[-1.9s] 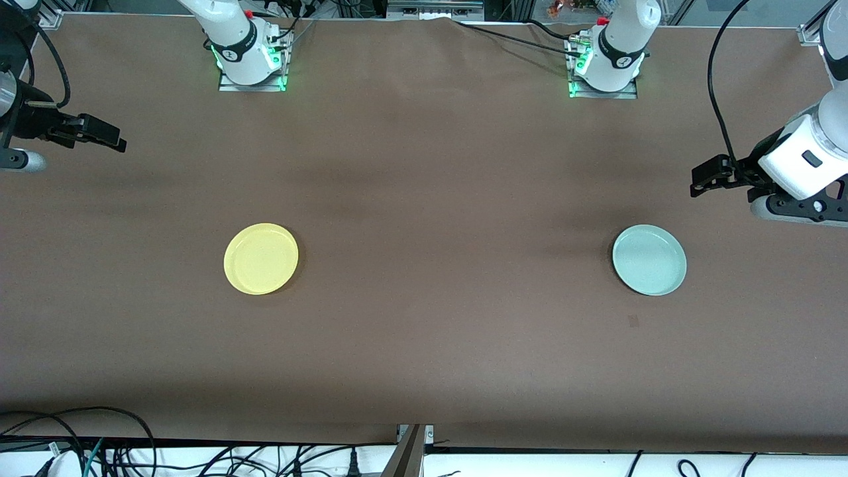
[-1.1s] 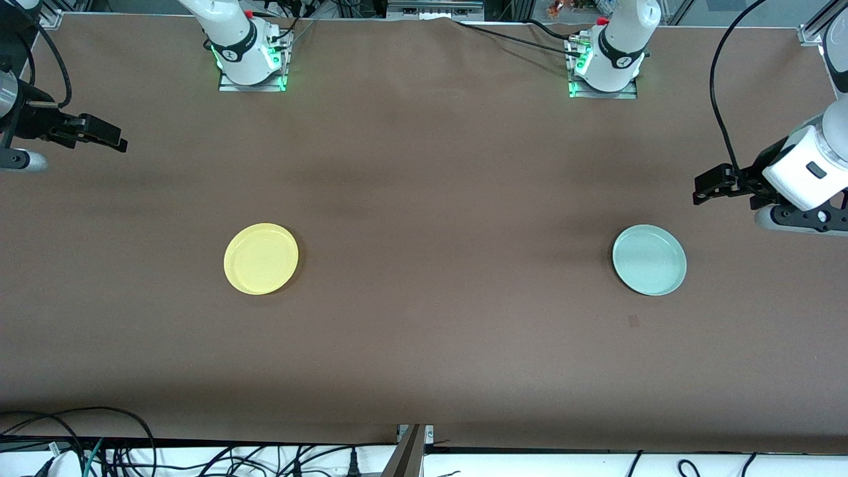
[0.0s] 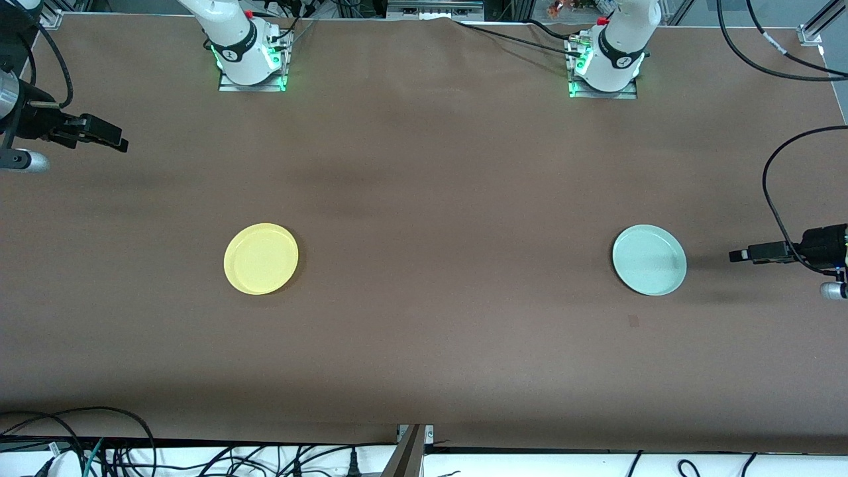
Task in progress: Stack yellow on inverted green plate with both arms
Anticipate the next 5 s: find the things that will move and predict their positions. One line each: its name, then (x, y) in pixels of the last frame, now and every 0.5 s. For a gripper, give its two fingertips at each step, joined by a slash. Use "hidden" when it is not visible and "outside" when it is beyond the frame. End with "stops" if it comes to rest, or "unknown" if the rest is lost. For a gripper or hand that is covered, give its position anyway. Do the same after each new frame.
green plate: (649, 260) (649, 260) (649, 260) (649, 260) (649, 260) (649, 260) (650, 261) (650, 264) (640, 271) (606, 284) (573, 282)
robot's left gripper: (731, 257)/(753, 259) (709, 269)/(722, 271) (696, 275)/(707, 277) (687, 268)/(697, 269) (686, 264)/(692, 265) (681, 261)/(687, 262) (679, 260)/(680, 260) (683, 263)/(684, 263) (690, 280)/(691, 280) (651, 287)/(652, 288) (596, 275)/(597, 276)

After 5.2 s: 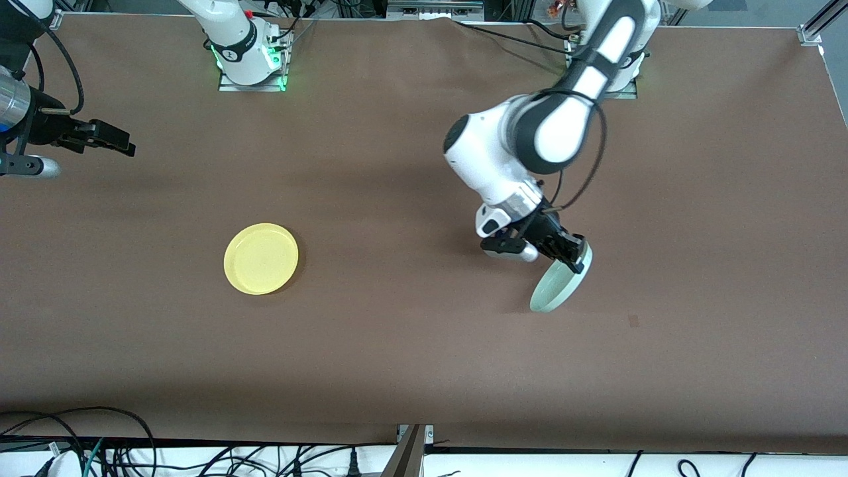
green plate: (560, 278) (521, 259) (498, 247) (491, 245) (488, 257) stops
robot's left gripper: (581, 270)/(582, 270) (524, 240)/(524, 240) (505, 226)/(505, 225) (483, 223)/(490, 220) (439, 227)/(470, 224) (420, 242)/(458, 240) (489, 296)/(531, 291) (563, 314)/(606, 305) (638, 291)/(686, 284) (710, 250)/(762, 242) (742, 189)/(797, 184)
robot's right gripper: (85, 149)/(131, 152) (85, 149)/(132, 152) (94, 159)/(139, 162) (111, 183)/(154, 186) (140, 203)/(179, 206) (172, 217)/(208, 218) (191, 243)/(224, 244) (201, 251)/(234, 251) (212, 255)/(242, 254) (224, 257)/(233, 258) (230, 258)/(232, 259)

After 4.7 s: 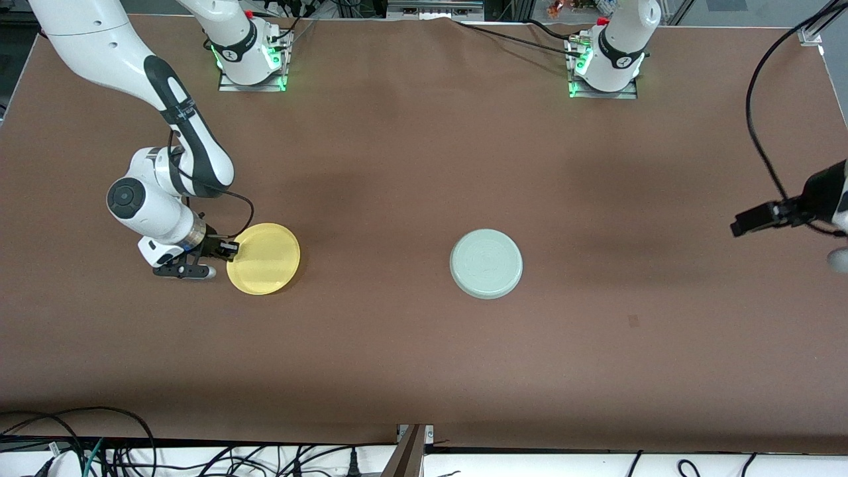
yellow plate: (264, 258) (272, 263) (296, 270) (327, 274) (363, 274) (399, 271) (436, 259) (469, 249) (481, 247) (483, 254) (486, 258)
robot's left gripper: (732, 232)/(785, 223) (732, 182)/(785, 177) (721, 183)/(773, 179) (726, 185)/(777, 181) (728, 186)/(779, 181) (729, 186)/(781, 181) stops
robot's right gripper: (228, 258)/(230, 258) (235, 259)/(236, 259) (257, 262)/(258, 262) (292, 261)/(292, 262) (326, 257)/(326, 258) (364, 250)/(364, 251) (411, 237)/(412, 238) (440, 226)/(441, 227) (451, 226)/(451, 226) (453, 238)/(453, 238) (456, 234)/(457, 235)

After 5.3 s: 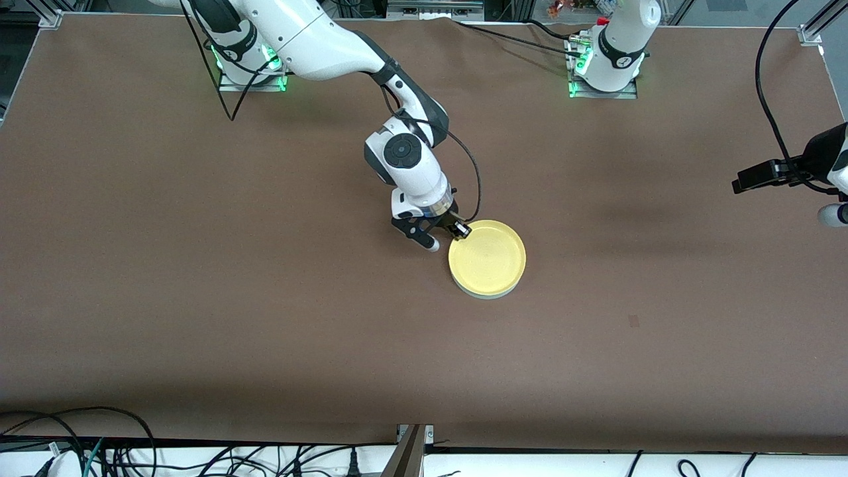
robot's right gripper: (457, 237)/(458, 237) (453, 232)/(468, 243) (420, 237)/(447, 257) (366, 233)/(397, 256) (297, 234)/(331, 257) (242, 226)/(277, 247) (189, 208)/(226, 227) (169, 183)/(204, 201) (161, 172)/(199, 186) stops

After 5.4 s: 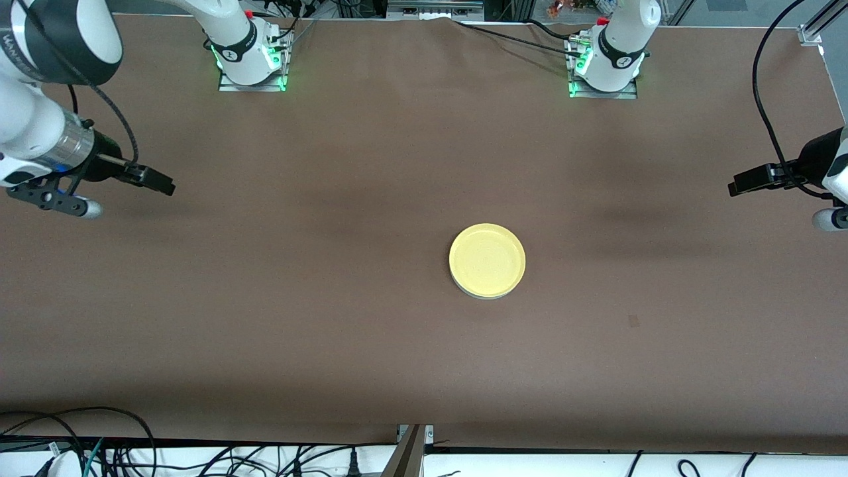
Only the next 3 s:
robot's right gripper: (128, 178)/(169, 191) (117, 185)/(158, 199) (99, 181)/(139, 195) (105, 182)/(145, 191) (112, 180)/(155, 181) (105, 174)/(149, 175) (103, 171)/(149, 176)

